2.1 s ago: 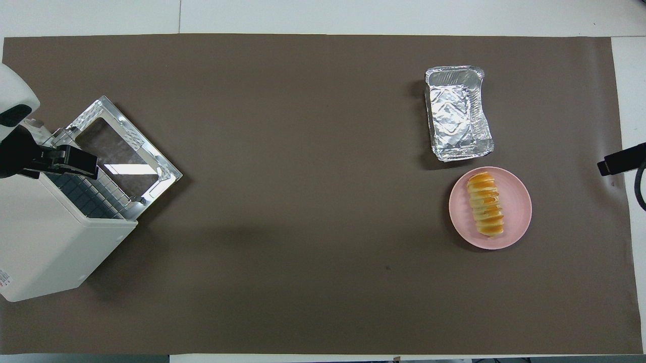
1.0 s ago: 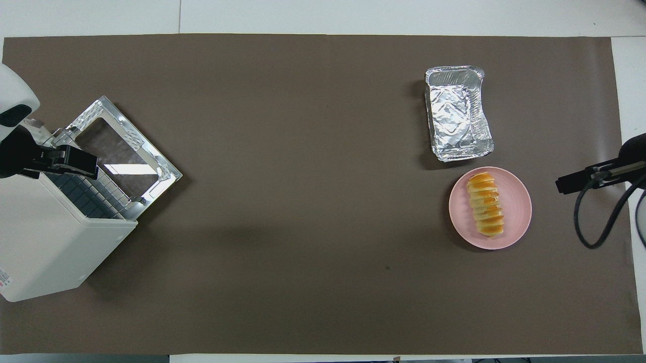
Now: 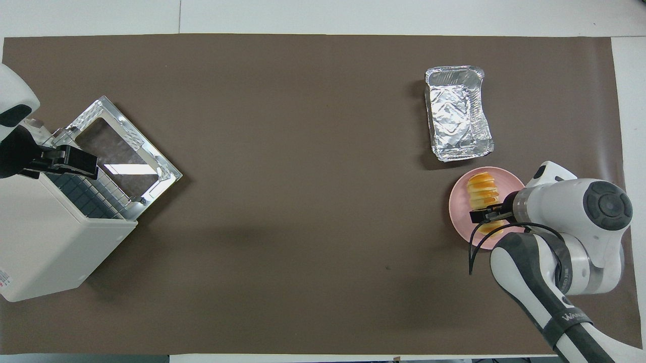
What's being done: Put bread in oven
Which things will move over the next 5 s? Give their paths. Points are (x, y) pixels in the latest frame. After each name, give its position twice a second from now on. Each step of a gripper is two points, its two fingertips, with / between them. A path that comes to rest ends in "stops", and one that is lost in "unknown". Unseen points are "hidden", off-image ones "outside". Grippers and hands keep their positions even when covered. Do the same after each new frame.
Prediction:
golden ridged bread loaf: (486, 204) (486, 204) (490, 201) (498, 179) (503, 122) (471, 99) (461, 97) (451, 114) stops
robot's right gripper: (510, 205)/(476, 214) (504, 206)/(477, 213) (492, 207)/(485, 208) (510, 180)/(506, 181) (505, 116)/(501, 117) (473, 102)/(469, 103) (463, 107)/(459, 108) (463, 117)/(454, 118) (496, 105)/(459, 110) (509, 106)/(474, 111) (493, 114)/(475, 116)

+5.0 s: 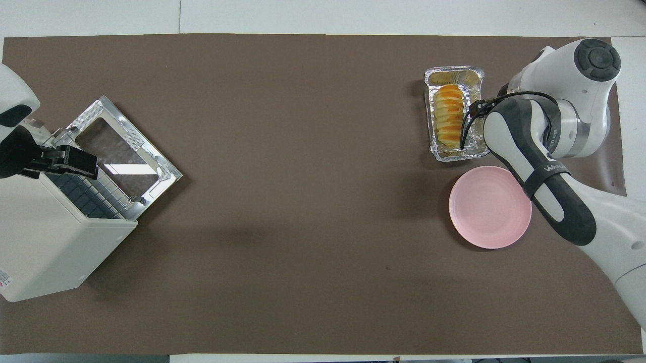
golden ridged bread loaf: (448, 115) (455, 114) (422, 110) (299, 154) (287, 179) (287, 183) (289, 183) (290, 183) (290, 183) (289, 181) (261, 163)
aluminium foil tray: (458, 113) (460, 111) (424, 106) (298, 152) (285, 178) (286, 183) (289, 183) (290, 183) (290, 183) (289, 181) (259, 164)
robot's left gripper: (90, 170)/(35, 170) (90, 170)/(35, 170) (90, 170)/(35, 170) (90, 170)/(35, 170) (90, 170)/(35, 170) (91, 170)/(36, 170) (170, 161)/(117, 159) (310, 176)/(270, 177) (331, 189)/(301, 191) (316, 188)/(315, 189) (281, 150)/(280, 150)
robot's right gripper: (491, 115)/(476, 117) (484, 115)/(483, 115) (449, 108)/(449, 108) (334, 151)/(333, 151) (310, 183)/(310, 183) (321, 182)/(305, 181) (399, 145)/(358, 139) (506, 122)/(463, 128) (585, 166)/(536, 175) (616, 167)/(563, 174) (626, 166)/(573, 172)

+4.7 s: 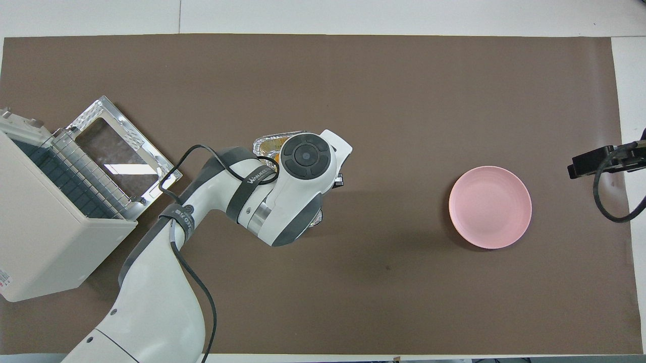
golden ridged bread loaf: (289, 180) (236, 147) (109, 147) (82, 165) (69, 178) stops
aluminium foil tray: (289, 180) (231, 148) (104, 144) (79, 159) (67, 170) stops
robot's left gripper: (313, 184)/(313, 184) (214, 125)/(213, 126) (120, 123)/(120, 124) (89, 150)/(88, 150) (89, 162)/(89, 162) (99, 142)/(73, 160) (92, 117)/(47, 135) (72, 154)/(18, 151) (79, 179)/(26, 173) (82, 185)/(30, 180) (82, 185)/(30, 180)

